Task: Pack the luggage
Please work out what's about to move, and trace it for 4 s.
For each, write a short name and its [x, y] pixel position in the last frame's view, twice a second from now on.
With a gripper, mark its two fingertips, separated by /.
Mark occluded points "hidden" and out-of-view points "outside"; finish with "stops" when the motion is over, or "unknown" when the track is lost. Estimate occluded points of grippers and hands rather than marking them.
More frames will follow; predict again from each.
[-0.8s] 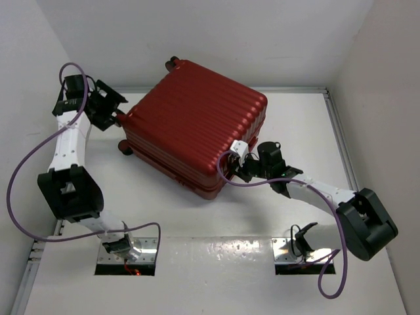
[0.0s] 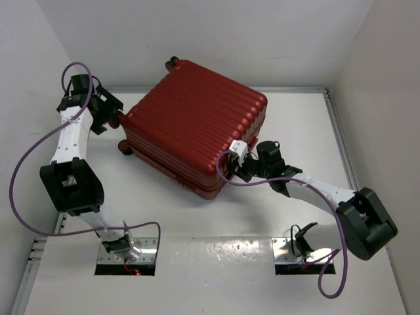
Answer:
red hard-shell suitcase: [194, 127] [194, 127] [194, 126] [190, 125] [186, 124] [181, 122] [183, 116] stops
robot's left gripper: [107, 128]/[121, 110] [114, 119]/[128, 101] [123, 122]/[131, 110] [121, 120]/[127, 111] [112, 118]/[120, 109] [106, 101]/[116, 95] [110, 80]/[116, 81] [113, 88]/[119, 89] [82, 62]/[107, 62]
robot's right gripper: [228, 170]/[228, 170] [228, 170]/[228, 169] [227, 169]/[227, 169] [227, 168]/[227, 168] [241, 150]/[241, 150] [255, 129]/[255, 129] [245, 108]/[245, 108] [242, 96]/[242, 95] [253, 109]/[264, 104]

